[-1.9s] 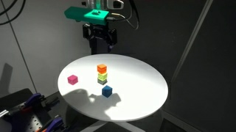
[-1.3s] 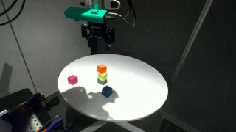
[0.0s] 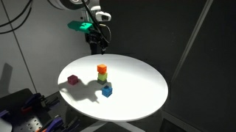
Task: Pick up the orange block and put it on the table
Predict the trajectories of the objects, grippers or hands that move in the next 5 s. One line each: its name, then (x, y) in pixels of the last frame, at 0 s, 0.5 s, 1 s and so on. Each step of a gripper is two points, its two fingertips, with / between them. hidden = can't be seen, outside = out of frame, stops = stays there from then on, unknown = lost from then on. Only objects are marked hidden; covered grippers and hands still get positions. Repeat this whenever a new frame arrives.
gripper: (103, 54)/(93, 50) (102, 58)/(93, 54) (105, 58)/(96, 54) (106, 60)/(97, 57) (106, 60)/(98, 57) (105, 61)/(97, 58) (105, 62)/(97, 59) (106, 64)/(99, 60) (107, 65)/(100, 62) (107, 68)/(100, 64) (107, 69)/(100, 65)

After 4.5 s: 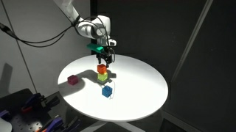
orange block: (102, 69) (102, 69) (102, 69) (101, 65) (97, 60) (93, 60) (92, 63) (92, 66) (92, 70) (91, 74) (90, 75)
gripper: (107, 68)/(100, 64) (107, 69)/(100, 65) (105, 70)/(101, 67) (105, 66)/(101, 64) (102, 59)/(97, 58) (97, 59)/(91, 58) (95, 63)/(89, 62) (96, 67)/(90, 66) (96, 69)/(90, 68) (97, 69)/(89, 68) (99, 69)/(89, 67)

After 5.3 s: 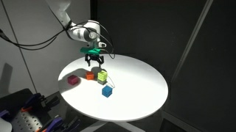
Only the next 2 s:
gripper: (100, 68)/(90, 66) (101, 62)/(91, 61) (101, 57)/(92, 55) (95, 56)/(86, 53) (94, 56)/(84, 53)

